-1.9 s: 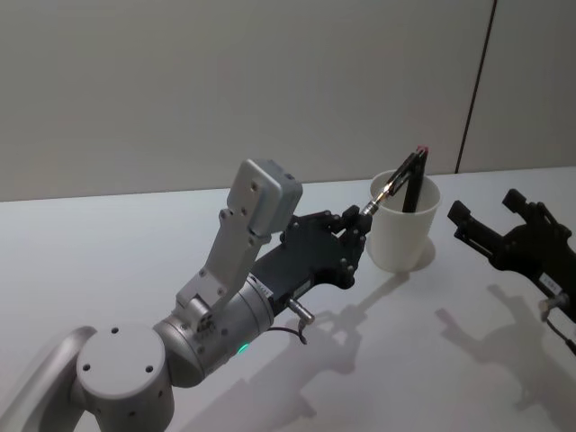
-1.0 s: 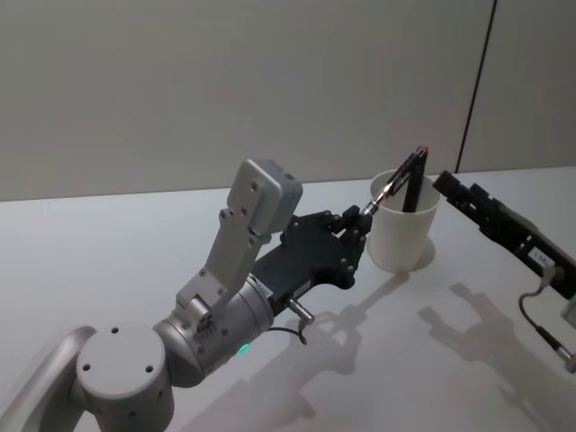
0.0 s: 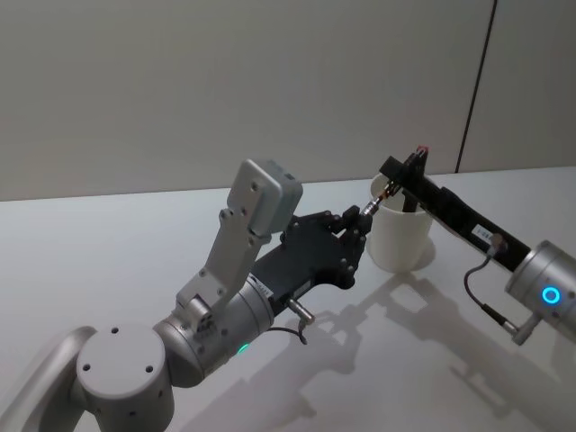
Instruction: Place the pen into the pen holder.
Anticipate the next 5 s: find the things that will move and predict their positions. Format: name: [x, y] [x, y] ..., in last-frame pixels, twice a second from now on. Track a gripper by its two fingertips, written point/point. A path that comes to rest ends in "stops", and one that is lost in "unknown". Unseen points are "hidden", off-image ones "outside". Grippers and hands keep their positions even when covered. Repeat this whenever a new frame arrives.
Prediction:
black and silver pen: [380, 199] [380, 199] [380, 199] [380, 201] [380, 201] [380, 200] [381, 199] [403, 170] [427, 144] [450, 130] [451, 136]
robot's left gripper: [357, 215]/[365, 221] [357, 215]/[365, 221] [357, 215]/[365, 221] [357, 216]/[365, 221] [357, 214]/[367, 221] [347, 203]/[382, 229] [336, 197]/[392, 238] stops
robot's right gripper: [388, 163]/[410, 183] [374, 161]/[396, 183] [373, 164]/[386, 178] [379, 169]/[382, 174] [378, 170]/[382, 174] [378, 170]/[382, 174] [379, 166]/[383, 170] [393, 139]/[397, 142] [428, 104]/[434, 106] [446, 94]/[453, 93] [436, 109]/[445, 105]

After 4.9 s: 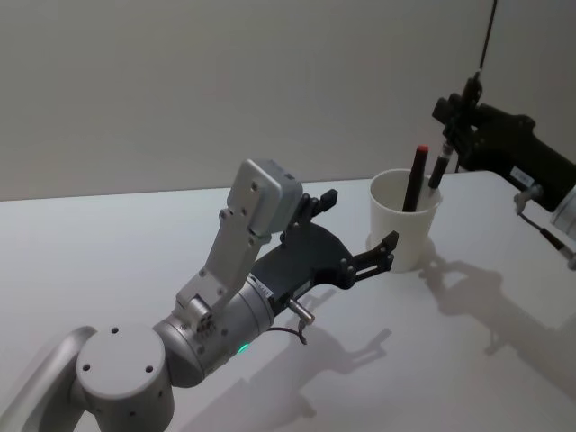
black and silver pen: [453, 134] [444, 144] [438, 139] [423, 164] [407, 190] [392, 215] stops
black marker with red end: [411, 201] [411, 201] [411, 201] [407, 200] [402, 200] [397, 200] stops
robot's left gripper: [336, 197]/[392, 238] [336, 197]/[392, 238] [336, 197]/[392, 238] [336, 197]/[392, 238] [336, 197]/[392, 238] [336, 197]/[392, 238] [336, 197]/[392, 238] [333, 196]/[390, 237] [289, 174]/[345, 209] [241, 153]/[299, 182] [239, 151]/[297, 181]
robot's right gripper: [440, 105]/[448, 101] [426, 118]/[435, 113] [420, 115]/[428, 108] [399, 133]/[407, 128] [391, 143]/[403, 135] [378, 151]/[411, 129] [379, 155]/[428, 123] [400, 153]/[451, 125] [411, 169]/[466, 143] [433, 190]/[492, 169] [444, 199]/[504, 180]

